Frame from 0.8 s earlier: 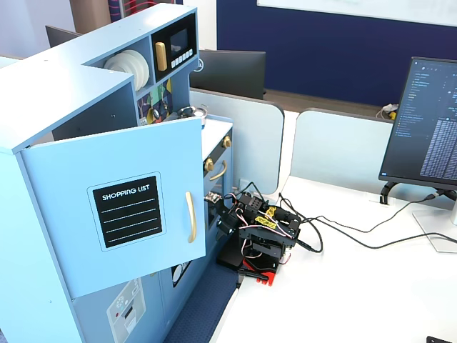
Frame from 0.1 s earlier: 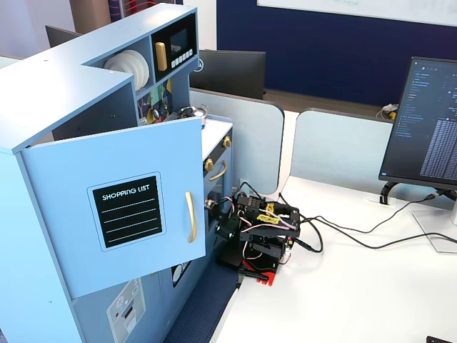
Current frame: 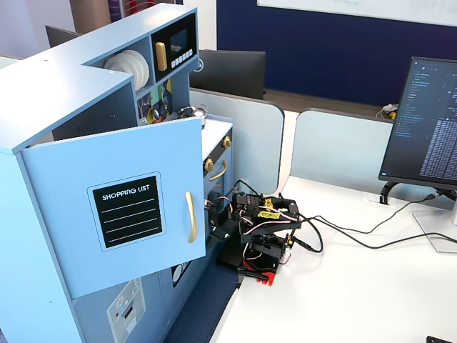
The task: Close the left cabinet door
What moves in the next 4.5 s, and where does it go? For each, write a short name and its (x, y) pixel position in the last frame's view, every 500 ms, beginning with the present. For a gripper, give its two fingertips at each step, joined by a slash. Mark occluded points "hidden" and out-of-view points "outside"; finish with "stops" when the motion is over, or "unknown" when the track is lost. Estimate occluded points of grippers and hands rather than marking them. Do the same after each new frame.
blue cabinet door with shopping list: (124, 204) (124, 204) (124, 204) (124, 204) (113, 197) (100, 188) (94, 184) stops
black robot gripper: (204, 244)/(207, 250) (203, 263)/(209, 271) (216, 280)/(226, 285) (200, 286)/(209, 293) (168, 261)/(175, 268) (134, 228)/(139, 237) (134, 219)/(136, 228) (167, 217)/(167, 223) (201, 227)/(202, 232) (215, 234)/(216, 239)

